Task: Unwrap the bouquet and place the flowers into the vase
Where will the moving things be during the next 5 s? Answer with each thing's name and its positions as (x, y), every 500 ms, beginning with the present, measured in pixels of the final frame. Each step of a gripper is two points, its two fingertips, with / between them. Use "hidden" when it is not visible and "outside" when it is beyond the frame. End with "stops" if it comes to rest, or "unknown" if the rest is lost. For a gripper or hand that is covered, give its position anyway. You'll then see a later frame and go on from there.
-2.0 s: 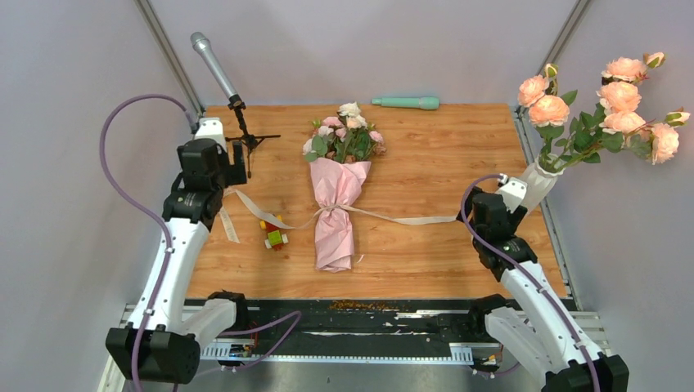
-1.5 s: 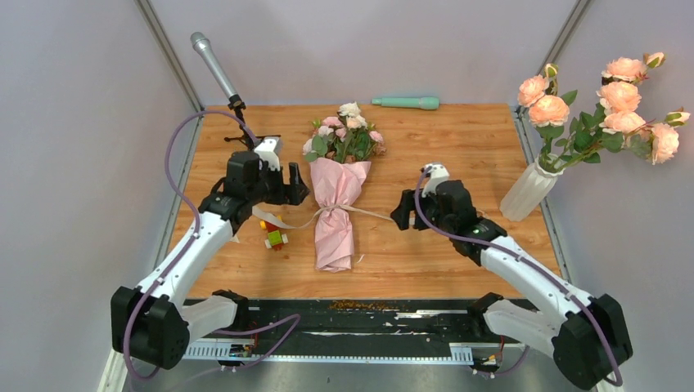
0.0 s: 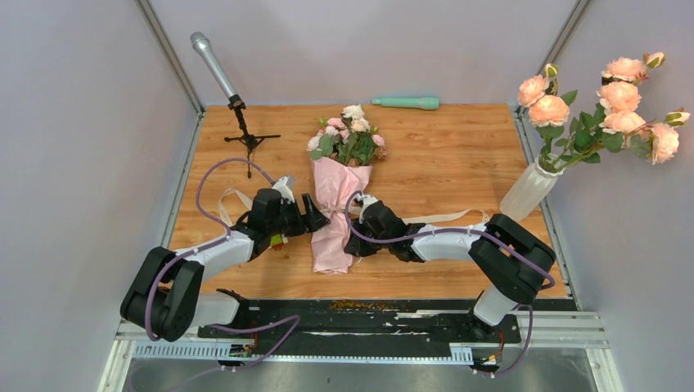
robot's left gripper: (309, 225)/(329, 221) (318, 225)/(329, 223) (323, 225)/(324, 225) stops
robot's right gripper: (345, 250)/(347, 250) (345, 250)/(348, 250) (344, 230)/(358, 224) (333, 213)/(341, 206) (330, 214)/(335, 209) (334, 208)/(335, 208) (350, 205)/(351, 204) (334, 206)/(337, 204) (333, 211)/(336, 207) (336, 209)/(337, 208) (345, 206)/(346, 206)

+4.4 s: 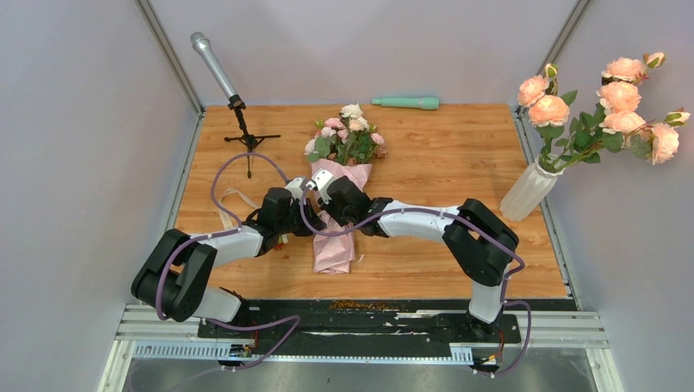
robot's left gripper: (325, 225)/(325, 225) (327, 223)/(327, 223) (328, 222)/(328, 222) (326, 225)/(326, 225) (325, 227)/(325, 227) (324, 228)/(324, 228) (324, 228)/(324, 228) (324, 228)/(324, 228) (322, 228)/(322, 228) (314, 226)/(321, 226) (305, 200)/(325, 204)
robot's right gripper: (334, 211)/(337, 208) (341, 207)/(342, 207) (348, 206)/(349, 205) (365, 207)/(366, 207) (364, 206)/(373, 202) (350, 203)/(358, 197) (342, 208)/(348, 203) (345, 206)/(346, 205) (363, 211)/(364, 211) (371, 216)/(372, 216) (369, 215)/(370, 214)

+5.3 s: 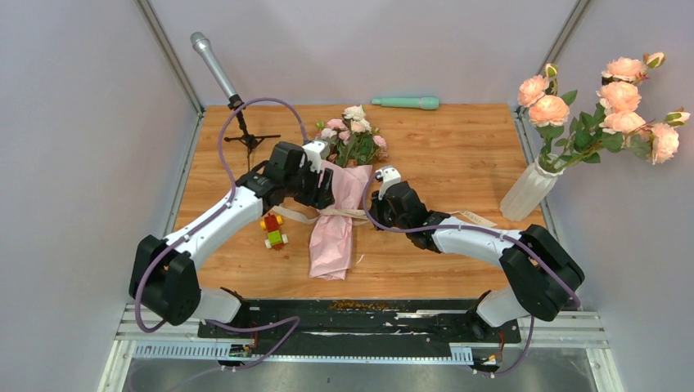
robot's left gripper: (317, 195)/(335, 202) (325, 210)/(342, 220) (327, 210)/(336, 214) (330, 207)/(333, 209) (324, 204)/(324, 204) (304, 216)/(309, 216) (315, 206)/(330, 214) (330, 208)/(342, 215) (333, 213)/(341, 219) (333, 210)/(340, 216) (334, 217)/(340, 222)

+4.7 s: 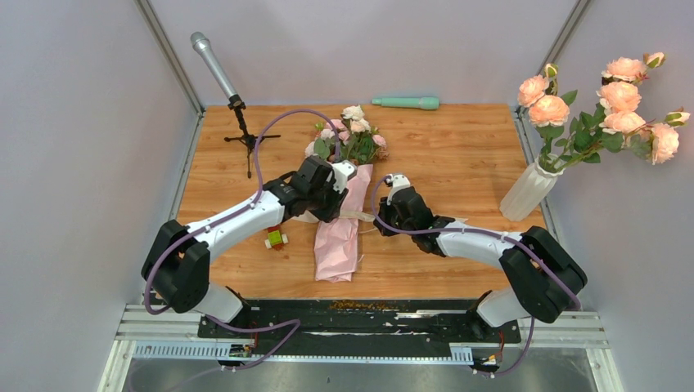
robot's left gripper: (333, 211)/(339, 216) (332, 220)/(338, 225) (330, 215)/(341, 224) (329, 215)/(339, 223) (334, 217)/(334, 217) (338, 216)/(338, 216) (320, 210)/(320, 210) (295, 217)/(295, 217) (279, 217)/(299, 212) (317, 211)/(339, 220) (323, 209)/(345, 221)
robot's right gripper: (375, 222)/(376, 221) (374, 222)/(375, 222) (373, 223)/(374, 223) (373, 222)/(373, 222) (373, 224)/(374, 224) (380, 223)/(381, 223) (386, 225)/(387, 225) (391, 229)/(391, 229) (387, 226)/(400, 225) (389, 229)/(405, 227) (389, 230)/(405, 228)

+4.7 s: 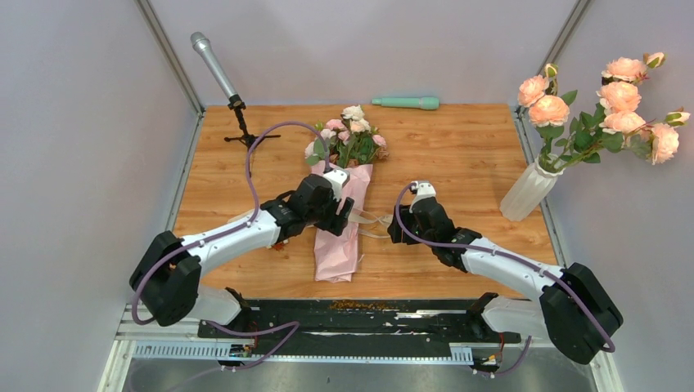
robot's left gripper: (323, 211)/(346, 222) (325, 206)/(344, 217) (328, 209)/(342, 215) (327, 214)/(335, 218) (319, 219)/(330, 225) (321, 224)/(326, 226) (319, 227)/(319, 227) (312, 222)/(312, 222) (306, 228)/(306, 228) (308, 231)/(308, 231) (302, 229)/(302, 229)
robot's right gripper: (389, 229)/(405, 228) (389, 230)/(406, 229) (389, 231)/(406, 229) (389, 231)/(406, 229) (389, 231)/(406, 229) (389, 231)/(406, 229) (385, 233)/(402, 229) (358, 210)/(372, 200) (339, 208)/(352, 199) (334, 215)/(342, 209) (344, 206)/(344, 206)

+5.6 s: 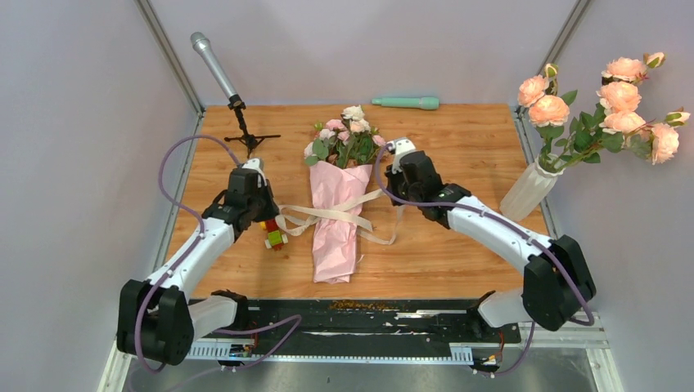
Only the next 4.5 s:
robot's left gripper: (277, 209)/(277, 209) (260, 215)/(260, 215) (247, 207)/(271, 199) (309, 215)/(336, 217) (324, 213)/(350, 215) (329, 213)/(346, 214) (332, 214)/(342, 214) (330, 213)/(349, 214) (337, 216)/(347, 217) (337, 213)/(345, 214)
robot's right gripper: (388, 190)/(389, 190) (424, 208)/(425, 208) (415, 215)/(433, 214) (372, 208)/(389, 203) (359, 210)/(375, 208) (354, 212)/(366, 212) (358, 212)/(362, 212) (362, 208)/(363, 208) (366, 206)/(368, 206) (378, 198)/(379, 198)

